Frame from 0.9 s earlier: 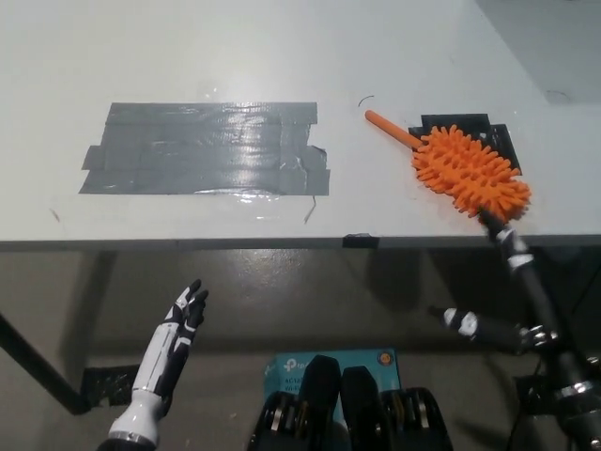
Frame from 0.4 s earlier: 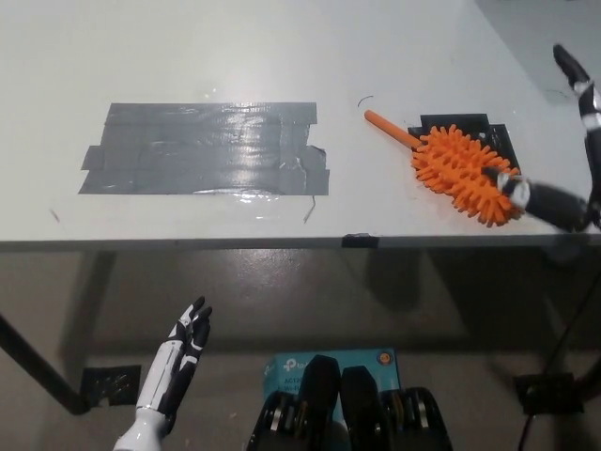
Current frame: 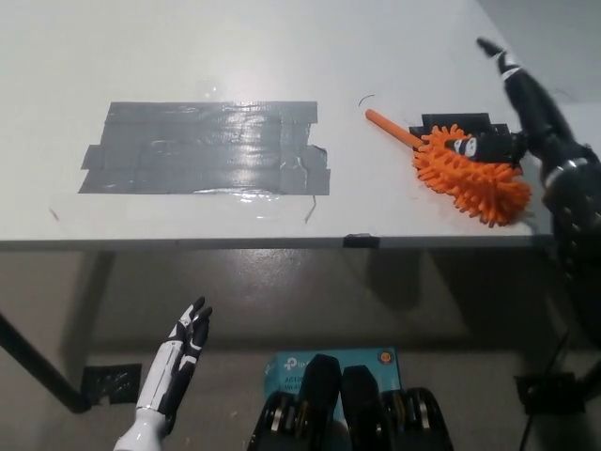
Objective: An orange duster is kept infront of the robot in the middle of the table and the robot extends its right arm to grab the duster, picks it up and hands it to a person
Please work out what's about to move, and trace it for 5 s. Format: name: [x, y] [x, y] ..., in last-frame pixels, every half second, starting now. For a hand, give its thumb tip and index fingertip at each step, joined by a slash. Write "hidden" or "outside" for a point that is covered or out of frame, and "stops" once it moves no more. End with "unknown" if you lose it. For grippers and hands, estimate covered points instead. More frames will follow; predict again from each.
orange duster: [461, 169] [456, 168] [454, 165] [461, 146] [470, 147] [445, 120] [420, 108] [384, 121] [373, 134] [377, 120] hidden
left robot hand: [207, 319]/[202, 297] [208, 319]/[202, 292] [213, 318]/[204, 288] [210, 312]/[203, 283] [208, 305]/[202, 277] [210, 304]/[202, 276] [211, 302]/[202, 274] [212, 302]/[202, 273] [213, 302]/[201, 272] [212, 301]/[200, 271] [213, 297]/[201, 267]
right robot hand: [447, 144]/[479, 40] [435, 188]/[470, 111] [432, 188]/[470, 131] [456, 168]/[475, 119] [467, 149]/[486, 112] [454, 100]/[459, 72] [435, 92]/[443, 75] [404, 110]/[399, 91] [396, 126]/[377, 103] [400, 114]/[376, 96] [406, 118]/[386, 109]
human hand: outside outside outside outside outside outside outside [351, 50]/[326, 50] [350, 58]/[328, 66] [355, 39]/[338, 47] outside

